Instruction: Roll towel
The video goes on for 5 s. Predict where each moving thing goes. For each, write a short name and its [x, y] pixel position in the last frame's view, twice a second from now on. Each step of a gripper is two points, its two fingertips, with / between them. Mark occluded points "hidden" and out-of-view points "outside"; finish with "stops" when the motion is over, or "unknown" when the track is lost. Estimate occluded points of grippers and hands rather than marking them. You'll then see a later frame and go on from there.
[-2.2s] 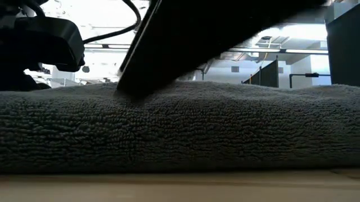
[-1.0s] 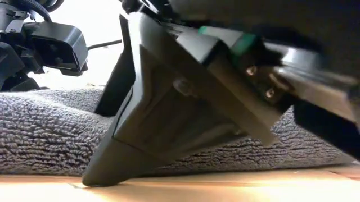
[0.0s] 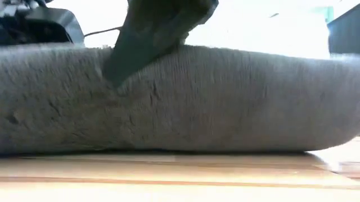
gray towel: [172, 101] [169, 100] [166, 99] [163, 98] [164, 100] [165, 101] [165, 103] [161, 107] [156, 112] [145, 115] [130, 117]
left gripper: [28, 95]/[45, 93] [22, 85]/[42, 80] [17, 75]/[39, 68] [11, 65]/[37, 56] outside outside outside outside [20, 76]/[37, 70] [15, 85]/[31, 80] [7, 101]/[22, 98]
right gripper: [110, 84]/[114, 65] [107, 77]/[114, 64] [103, 70]/[115, 62] [99, 62]/[115, 61] [109, 67]/[121, 64] [119, 71]/[127, 68] [128, 76]/[133, 72] [130, 82]/[136, 80] [133, 89]/[139, 87] [133, 94]/[141, 94] [132, 99]/[141, 100]

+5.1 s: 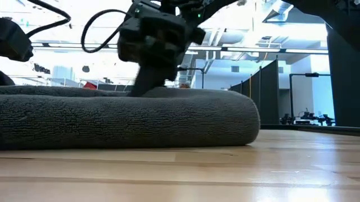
gray towel: [127, 118] [128, 119] [129, 120] [128, 98] [160, 101] [148, 108] [137, 114] [125, 121] [127, 121] [128, 121] [130, 121]
left gripper: [6, 104]/[20, 101] [6, 104]/[20, 101] [7, 105]/[21, 102] [11, 62]/[27, 57] outside outside outside outside outside outside [3, 103]/[12, 100]
right gripper: [132, 100]/[141, 101] [195, 106]/[174, 110] [205, 114]/[184, 116] [206, 72]/[191, 76] [233, 70]/[214, 73] [220, 85]/[206, 87] [208, 101]/[199, 101] [196, 116]/[191, 115] [198, 116]/[194, 115] [201, 115]/[196, 114] [204, 115]/[199, 114]

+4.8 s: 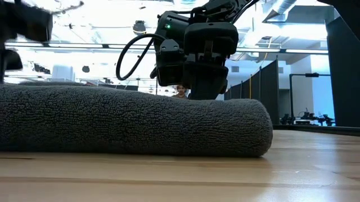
left gripper: [1, 98]/[8, 95] [5, 110]/[18, 107] [6, 110]/[20, 107] [6, 109]/[20, 107] [6, 110]/[20, 107] [5, 110]/[19, 107] [3, 106]/[14, 103] [0, 101]/[8, 99] outside outside outside
right gripper: [202, 115]/[198, 114] [206, 115]/[201, 113] [236, 108]/[225, 107] [191, 85]/[193, 81] [113, 97]/[127, 100] [176, 123]/[177, 118] [197, 124]/[193, 121] [218, 126]/[208, 123] [224, 127]/[213, 123] [229, 127]/[218, 123] [232, 119]/[222, 117]

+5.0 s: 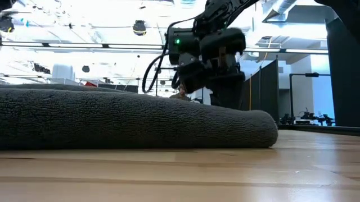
gray towel: [129, 119] [129, 119] [132, 119] [144, 120] [157, 120] [163, 120] [164, 120] [167, 120] [174, 120] [180, 120] [182, 120]
left gripper: outside outside [8, 109]/[25, 107] [36, 102]/[48, 99] [70, 92]/[76, 90] [92, 81]/[95, 79] [83, 102]/[88, 100] outside outside outside outside
right gripper: [232, 119]/[222, 117] [229, 107]/[220, 103] [184, 112]/[189, 111] [187, 113]/[191, 112] [203, 113]/[201, 111] [208, 99]/[205, 96] [216, 61]/[217, 59] [235, 38]/[238, 36] [261, 23]/[265, 22] [288, 8]/[292, 7] [299, 6]/[303, 6]

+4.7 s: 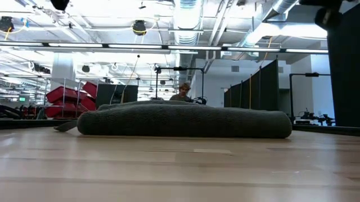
left gripper: outside [134, 7]/[130, 6] [107, 12]/[104, 12] [82, 27]/[79, 26] [88, 43]/[85, 43] [100, 53]/[97, 52] stops
right gripper: [298, 2]/[303, 2] [300, 9]/[304, 9] [291, 36]/[295, 35] [278, 58]/[282, 58] [275, 62]/[278, 62] [275, 65]/[278, 65] [276, 63]/[279, 63] [280, 52]/[283, 51] [281, 50]/[284, 50] [280, 52]/[283, 51] [279, 53]/[282, 53]

